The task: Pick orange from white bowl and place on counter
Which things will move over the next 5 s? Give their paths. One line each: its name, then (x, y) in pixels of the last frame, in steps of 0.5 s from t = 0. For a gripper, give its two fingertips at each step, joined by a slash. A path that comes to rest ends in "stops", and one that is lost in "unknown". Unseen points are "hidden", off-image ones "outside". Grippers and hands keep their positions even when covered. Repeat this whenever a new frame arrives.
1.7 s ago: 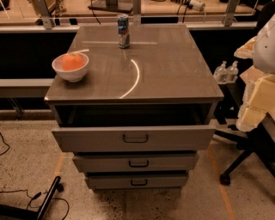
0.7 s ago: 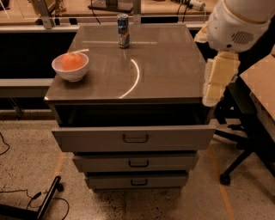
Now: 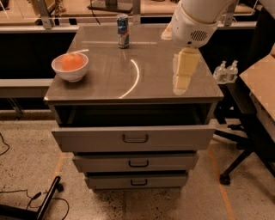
robot gripper: (179, 92)/(163, 37) (176, 91)/(160, 37) (162, 85)/(144, 33) (141, 75)/(121, 27) (120, 66)/(98, 21) (111, 62)/(89, 18) (103, 60)/(80, 17) (95, 60)/(71, 17) (89, 61)/(65, 21) (86, 62)/(63, 26) (84, 62)/(62, 31)

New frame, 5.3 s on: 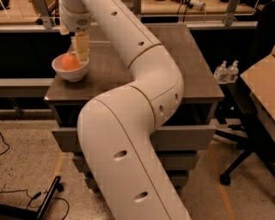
robot gripper: (83, 62)/(62, 33) (82, 63)/(62, 36) (81, 64)/(63, 40) (80, 64)/(64, 44) (79, 66)/(63, 47) (77, 68)/(60, 50) (75, 70)/(58, 53) (76, 69)/(62, 54) (79, 68)/(67, 56) (80, 68)/(69, 57) (80, 67)/(69, 57)

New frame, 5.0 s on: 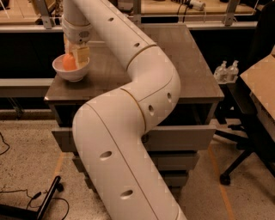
orange: (74, 63) (76, 57) (78, 48) (94, 44) (110, 41) (125, 51) (135, 58) (139, 61) (140, 61) (137, 59) (135, 58)
robot gripper: (80, 67)/(69, 57) (83, 62)/(71, 50) (85, 54)/(74, 41) (101, 51)/(91, 37) (116, 47)/(108, 34) (129, 57)/(123, 43) (139, 64)/(134, 50) (143, 66)/(138, 52) (143, 66)/(138, 52) (145, 71)/(136, 40) (146, 73)/(136, 35)

